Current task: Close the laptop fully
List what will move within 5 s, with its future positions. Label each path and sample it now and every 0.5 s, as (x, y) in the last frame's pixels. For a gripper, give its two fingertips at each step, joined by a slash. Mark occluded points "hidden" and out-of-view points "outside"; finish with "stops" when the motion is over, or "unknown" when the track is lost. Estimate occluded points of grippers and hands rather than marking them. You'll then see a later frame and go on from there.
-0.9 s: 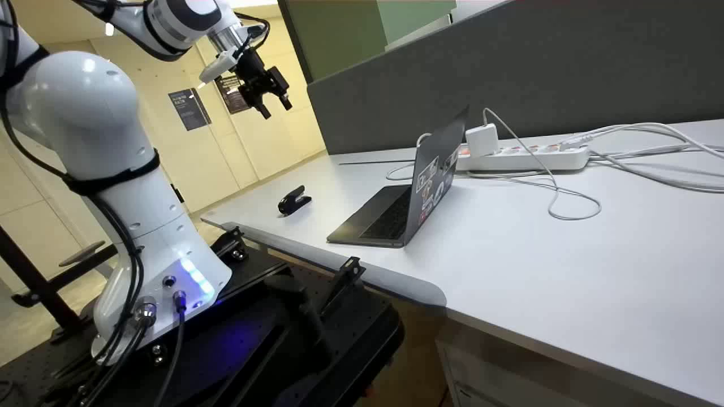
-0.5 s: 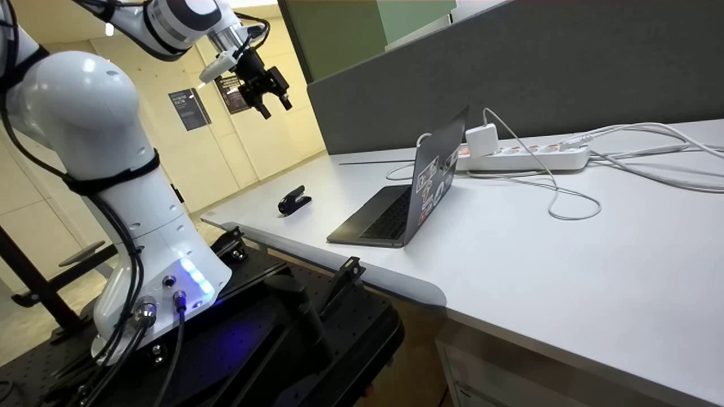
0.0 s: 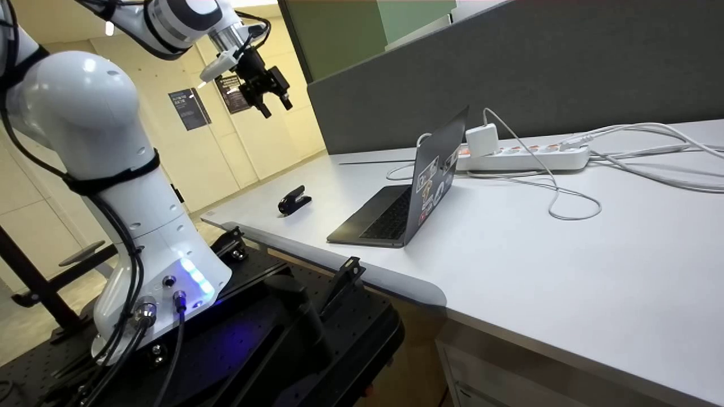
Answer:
gripper: (289, 108)/(270, 116) (313, 106)/(290, 110) (346, 80)/(323, 93) (349, 83)/(325, 94) (391, 79)/(359, 88) (413, 87)/(372, 96) (410, 91)/(370, 97) (433, 104)/(392, 106) (457, 124)/(414, 124) (456, 129)/(414, 130) (439, 134)/(400, 136)

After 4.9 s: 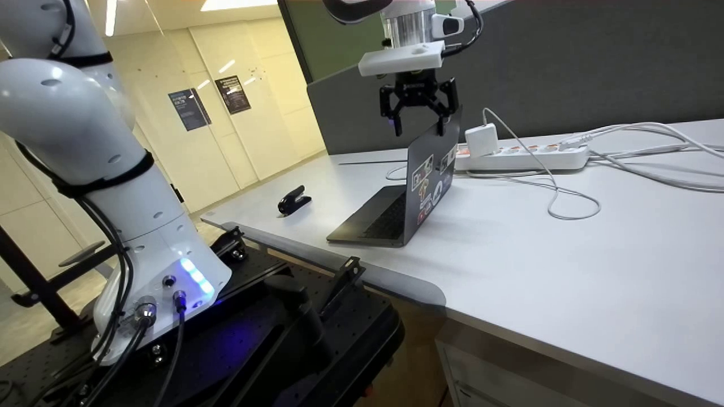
grey laptop with stickers: (407, 194) (402, 193) (395, 193) (389, 196) (388, 200) (386, 203) (386, 205) (386, 208) (387, 212) stops
gripper: (441, 134)/(401, 135) (424, 141)/(387, 143) (399, 144)/(364, 148) (376, 152)/(342, 155) (368, 162)/(334, 164) (372, 172)/(340, 174) (374, 180)/(342, 182) (369, 186)/(338, 188) (365, 199)/(334, 200) (369, 209)/(339, 210) (370, 207)/(340, 208)

